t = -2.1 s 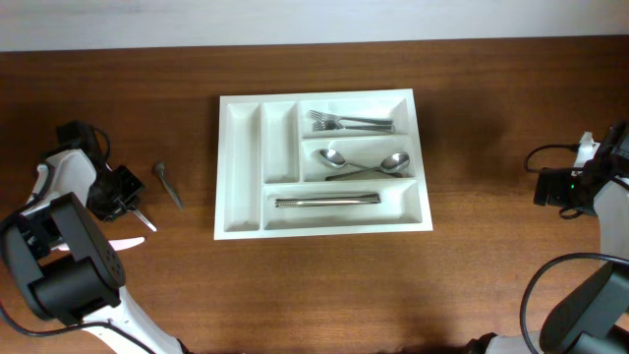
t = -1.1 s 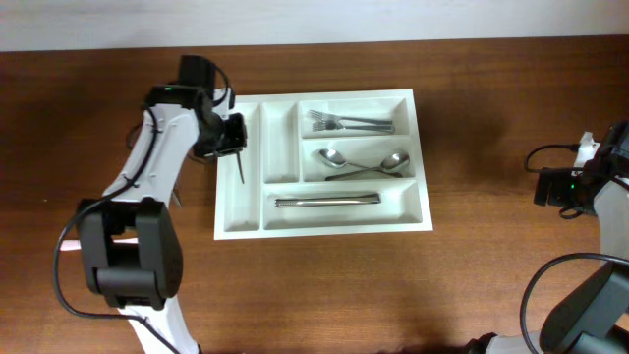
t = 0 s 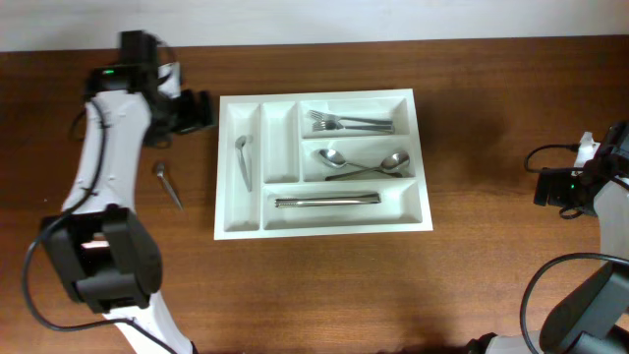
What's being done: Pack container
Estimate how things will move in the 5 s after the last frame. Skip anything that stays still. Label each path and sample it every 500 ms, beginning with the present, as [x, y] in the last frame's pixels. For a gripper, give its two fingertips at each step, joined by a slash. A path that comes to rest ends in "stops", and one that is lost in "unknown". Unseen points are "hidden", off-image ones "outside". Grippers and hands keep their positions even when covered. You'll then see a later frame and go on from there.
small metal teaspoon: [167, 184] [167, 184] [167, 184] [167, 184] [167, 184] [167, 184] [167, 184] [169, 183] [171, 177] [190, 163] [224, 155]
robot's left gripper: [171, 135]/[215, 121] [135, 174]/[173, 143] [146, 188]/[181, 158] [145, 189]/[181, 160] [147, 191]/[183, 163] [150, 194]/[185, 167] [156, 189]/[179, 171] [166, 181]/[169, 179] [168, 177]/[171, 175] [180, 145]/[182, 144] [233, 145]/[235, 144]

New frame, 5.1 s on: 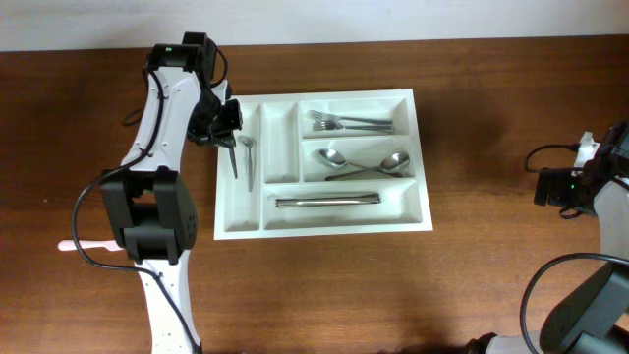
robot's left gripper: [233, 145]/[236, 144] [227, 147]/[241, 144] [170, 138]/[214, 122] [84, 179]/[118, 141] [66, 228]/[91, 180] [83, 267]/[101, 222] [87, 272]/[105, 228] [84, 266]/[103, 223] [85, 267]/[104, 224] [87, 269]/[106, 226] [87, 274]/[107, 231]

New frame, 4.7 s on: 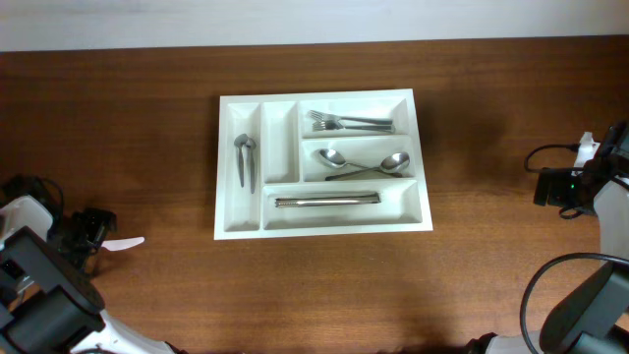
pink plastic knife: [102, 244] [102, 244] [102, 244] [102, 244] [102, 244] [102, 244] [102, 244] [101, 249] [100, 252] [111, 231] [162, 160]
robot's left gripper: [90, 277]/[111, 233] [87, 274]/[107, 230] [83, 275]/[104, 232] [83, 263]/[102, 220] [86, 266]/[105, 222] [86, 268]/[105, 225] [85, 274]/[105, 231] [89, 263]/[99, 239] [94, 253]/[95, 250] [104, 237]/[105, 234] [154, 145]/[157, 143]

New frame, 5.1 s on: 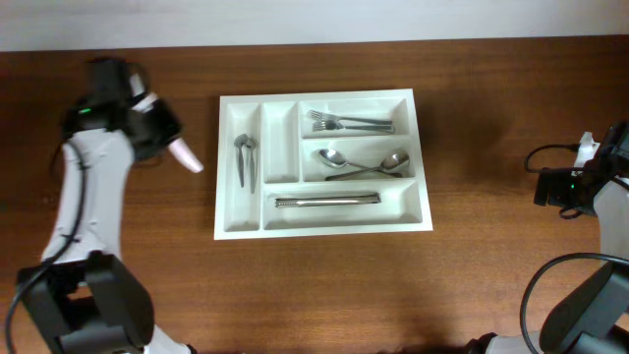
pink plastic knife: [174, 144] [272, 142] [274, 144] [275, 146] stops
robot's left gripper: [176, 132]/[179, 130] [273, 127]/[276, 126] [281, 141]/[284, 141] [279, 138]/[288, 138] [248, 134]/[292, 134] [201, 117]/[253, 113] [154, 174]/[217, 164] [134, 296]/[194, 278] [154, 329]/[199, 299] [143, 276]/[195, 258] [160, 238]/[218, 243]

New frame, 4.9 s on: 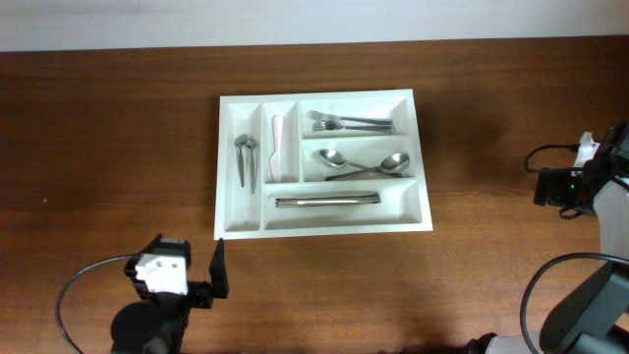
robot's left gripper: [163, 237]/[220, 241] [153, 232]/[211, 238] [161, 223]/[216, 228] [146, 226]/[203, 224] stops
robot's right gripper: [545, 194]/[596, 205] [545, 194]/[596, 205] [545, 194]/[596, 205] [545, 194]/[596, 205] [545, 194]/[596, 205] [545, 194]/[596, 205] [545, 194]/[596, 205] [552, 131]/[614, 137] [450, 178]/[515, 160] [447, 210]/[511, 193] [436, 213]/[494, 197]

